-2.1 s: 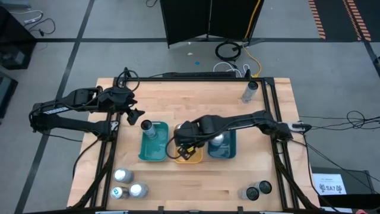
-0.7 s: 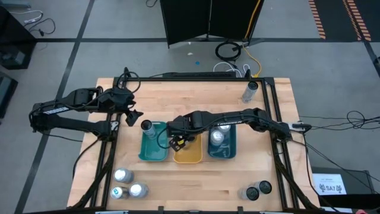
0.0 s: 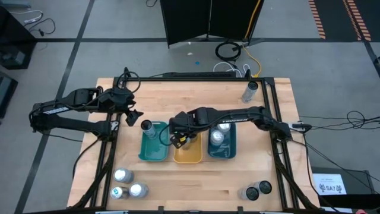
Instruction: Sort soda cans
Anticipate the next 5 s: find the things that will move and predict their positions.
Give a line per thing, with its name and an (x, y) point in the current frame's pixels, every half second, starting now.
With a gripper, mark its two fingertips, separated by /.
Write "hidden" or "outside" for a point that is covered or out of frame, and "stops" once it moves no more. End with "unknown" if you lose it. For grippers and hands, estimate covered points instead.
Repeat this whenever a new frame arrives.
robot's left gripper: (136, 103)/(143, 113) (136, 103)/(143, 113) (137, 102)/(144, 112) (137, 102)/(144, 112) (137, 102)/(144, 112) (140, 117)/(142, 129) (141, 130)/(142, 142) (145, 138)/(146, 151) stops
robot's right gripper: (181, 137)/(189, 131) (197, 141)/(207, 133) (201, 151)/(210, 143) (199, 151)/(211, 141) (202, 160)/(215, 147) (215, 183)/(222, 165) (241, 213)/(241, 191) outside/(241, 197) (249, 208)/(244, 188) (251, 203)/(247, 184) (252, 202)/(248, 188)

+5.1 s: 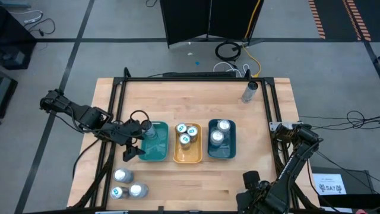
robot's right gripper: (252, 201)/(249, 190) (235, 196)/(232, 184) (212, 179)/(213, 168) (206, 174)/(209, 163) (203, 170)/(206, 159) (201, 172)/(205, 159) (202, 175)/(205, 161) (202, 171)/(207, 157) (211, 177)/(219, 163) (241, 177)/(252, 167) (254, 177)/(265, 169)

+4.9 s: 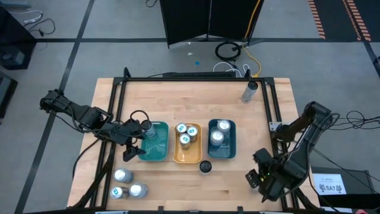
tall silver can with black top: (261, 187) hidden (260, 187) (256, 189) (240, 188) (221, 186) hidden hidden hidden hidden (207, 182)
robot's right gripper: (253, 174)/(265, 167) (258, 186)/(269, 178) (260, 196)/(272, 188) (259, 194)/(267, 189) (242, 191)/(251, 185) (220, 190)/(228, 182) (205, 190)/(212, 181) (208, 187)/(215, 178) (206, 189)/(213, 179) (206, 191)/(214, 180) (205, 193)/(214, 180)

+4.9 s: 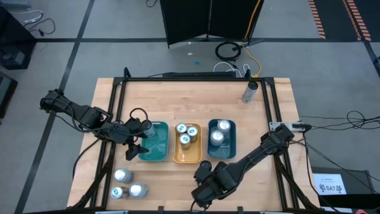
robot's left gripper: (148, 138)/(149, 151) (148, 137)/(149, 150) (148, 136)/(150, 149) (150, 129)/(154, 141) (166, 136)/(173, 147) (156, 150)/(168, 158) (134, 165)/(147, 170) (122, 181)/(135, 187) (115, 188)/(127, 196) (114, 191)/(125, 200) (113, 193)/(124, 202)
robot's right gripper: (205, 193)/(214, 180) (213, 188)/(224, 175) (208, 180)/(219, 167) (226, 164)/(235, 151) (244, 161)/(247, 148) (252, 164)/(252, 150) (254, 166)/(253, 152) (254, 166)/(253, 152) (253, 166)/(253, 153) (251, 162)/(252, 149) (251, 161)/(252, 149)

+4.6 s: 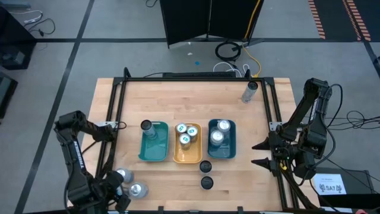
silver can with white and teal top: (121, 193) (121, 193) (121, 193) (121, 193) (121, 193) (120, 192) (114, 193) (110, 185) (125, 173) (152, 163) (179, 154)
robot's left gripper: (114, 191)/(125, 200) (112, 194)/(124, 203) (111, 190)/(123, 198) (110, 189)/(123, 198) (112, 189)/(124, 198) (111, 191)/(120, 197) (106, 193)/(115, 199) (95, 182)/(104, 188) (122, 151)/(129, 156) (164, 137)/(169, 145) (174, 143)/(178, 152)

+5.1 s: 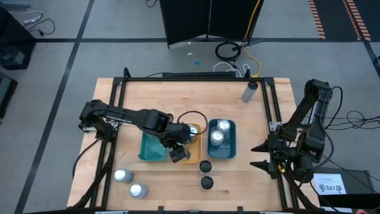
silver can with white and teal top: (184, 152) (189, 149) (192, 146) hidden hidden (193, 144) (193, 144) (193, 144) (193, 144) hidden (193, 144)
robot's left gripper: (176, 144)/(180, 153) (186, 144)/(191, 153) (189, 139)/(191, 149) (191, 140)/(192, 150) (191, 139)/(192, 150) (188, 136)/(190, 149) (181, 129)/(184, 142) (182, 130)/(185, 144) (202, 136)/(204, 151) (202, 142)/(205, 157) (204, 149)/(209, 164)
robot's right gripper: (250, 163)/(251, 151) (248, 167)/(249, 154) (248, 168)/(249, 154) (248, 168)/(249, 155) (248, 169)/(249, 156) (248, 169)/(249, 156) (246, 173)/(247, 162) (239, 167)/(240, 155) stops

